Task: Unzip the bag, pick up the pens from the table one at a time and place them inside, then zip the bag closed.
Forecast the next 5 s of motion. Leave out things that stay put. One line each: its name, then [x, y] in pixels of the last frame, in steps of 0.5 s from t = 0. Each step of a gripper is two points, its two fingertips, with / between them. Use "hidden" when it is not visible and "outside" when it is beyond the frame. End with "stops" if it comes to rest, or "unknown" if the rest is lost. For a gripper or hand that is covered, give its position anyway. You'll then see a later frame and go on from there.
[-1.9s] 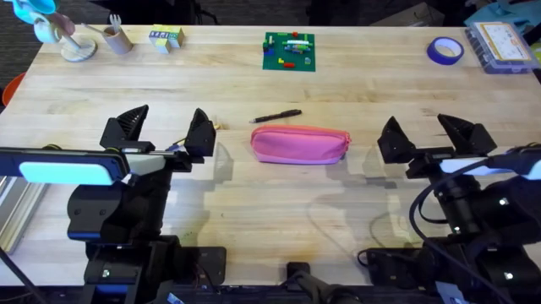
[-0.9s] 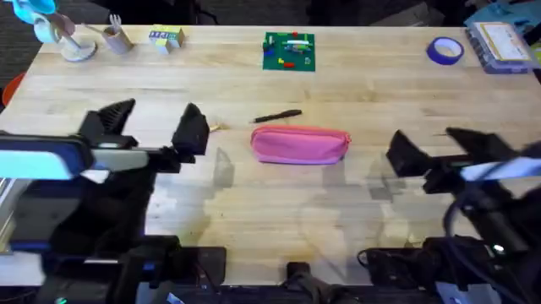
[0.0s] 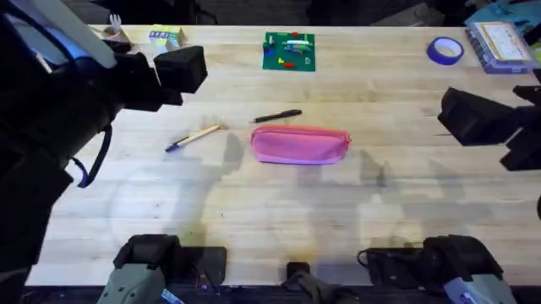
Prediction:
robot's left gripper: [130, 42]/[189, 47] [144, 64]/[199, 73] [186, 82]/[224, 115] [212, 108]/[232, 148] [233, 115]/[241, 156] [242, 112]/[249, 152] [255, 113]/[260, 150] [263, 121]/[267, 154] [269, 121]/[271, 151] [270, 134]/[270, 134] [270, 134]/[270, 134]
robot's right gripper: [454, 86]/[520, 85] [448, 88]/[511, 85] [447, 88]/[510, 85] [448, 87]/[510, 86] [448, 87]/[510, 86] [448, 87]/[510, 86] [448, 87]/[510, 86] [448, 87]/[510, 86] [448, 87]/[509, 86] [442, 97]/[500, 98] [411, 132]/[449, 141]

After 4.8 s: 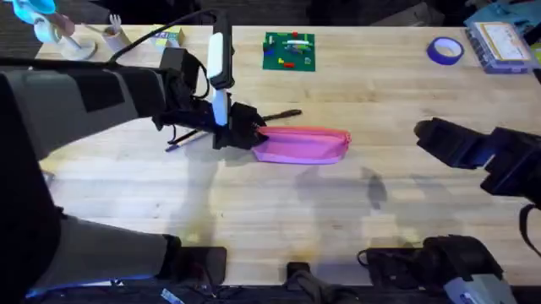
robot's right gripper: [421, 122]/[464, 132] [408, 134]/[447, 143] [408, 134]/[445, 144] [394, 143]/[429, 152] [392, 139]/[426, 148] [360, 150]/[392, 160] [340, 148]/[371, 157] [338, 137]/[368, 137] [336, 141]/[362, 141] [342, 141]/[346, 141] [346, 140]/[346, 140]

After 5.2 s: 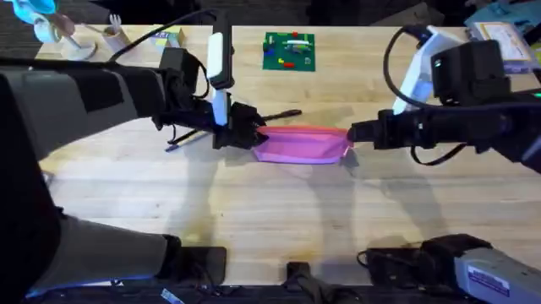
robot's left gripper: [270, 134]/[270, 134] [270, 134]/[270, 134] [270, 134]/[270, 134] [269, 134]/[269, 134] [269, 134]/[269, 134] [269, 134]/[269, 134] [269, 134]/[269, 134] [268, 117]/[271, 152] [249, 98]/[256, 137] [233, 94]/[245, 137] [232, 94]/[244, 138]
robot's right gripper: [349, 135]/[349, 135] [345, 135]/[345, 135] [314, 130]/[314, 130] [275, 128]/[275, 128] [257, 132]/[261, 131] [252, 143]/[285, 125] [279, 125]/[315, 102] [291, 122]/[327, 98] [303, 132]/[331, 93] [314, 109]/[314, 109] [311, 124]/[311, 124]

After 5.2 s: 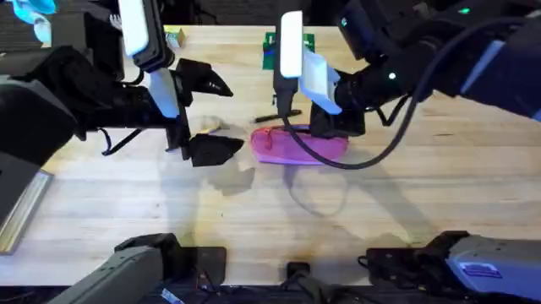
robot's left gripper: [232, 94]/[244, 138] [232, 94]/[244, 138] [232, 94]/[244, 138] [232, 94]/[244, 138] [232, 94]/[244, 138] [231, 95]/[243, 138] [219, 101]/[232, 142] [186, 117]/[204, 152] [173, 116]/[193, 151] [181, 119]/[197, 151] [189, 130]/[202, 158]
robot's right gripper: [307, 126]/[307, 126] [302, 129]/[302, 129] [298, 136]/[298, 136] [298, 155]/[297, 118] [299, 143]/[301, 102] [313, 116]/[333, 67] [344, 104]/[381, 79] [348, 100]/[386, 79] stops

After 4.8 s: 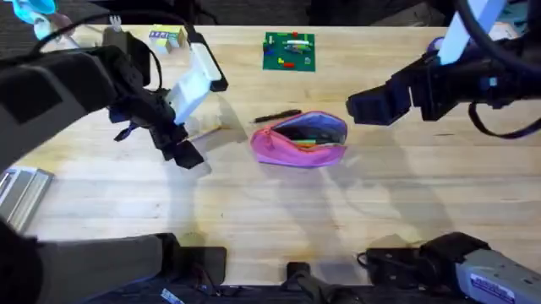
tan pen with blue clip: [193, 138] [193, 138] [195, 141] [201, 134] [233, 124] [279, 116] [326, 108] [324, 112] [310, 119] [300, 127] [296, 135]
robot's left gripper: [186, 123]/[200, 154] [189, 130]/[202, 158] [197, 140]/[197, 140] [198, 139]/[198, 139] [229, 99]/[229, 99] [296, 96]/[296, 96] [337, 104]/[337, 104] [334, 116]/[334, 116] [312, 124]/[312, 124] [300, 125]/[300, 125] [299, 135]/[299, 136]
robot's right gripper: [348, 101]/[386, 80] [348, 101]/[386, 80] [348, 101]/[386, 80] [348, 101]/[386, 80] [348, 100]/[386, 80] [363, 97]/[404, 75] [413, 89]/[468, 63] stops

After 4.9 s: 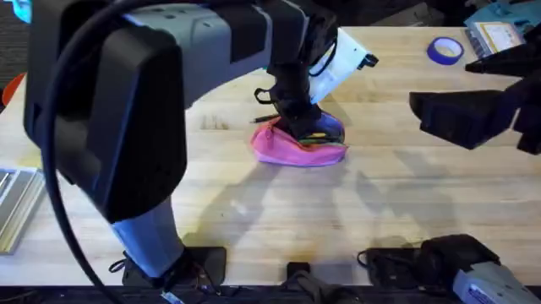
robot's left gripper: [299, 135]/[299, 135] [294, 125]/[313, 152] [297, 86]/[322, 111] [261, 73]/[284, 97] [256, 68]/[257, 100] [257, 69]/[256, 102] [261, 79]/[260, 109] [270, 90]/[267, 118] [275, 99]/[272, 125] [275, 99]/[273, 122] [274, 109]/[274, 109]

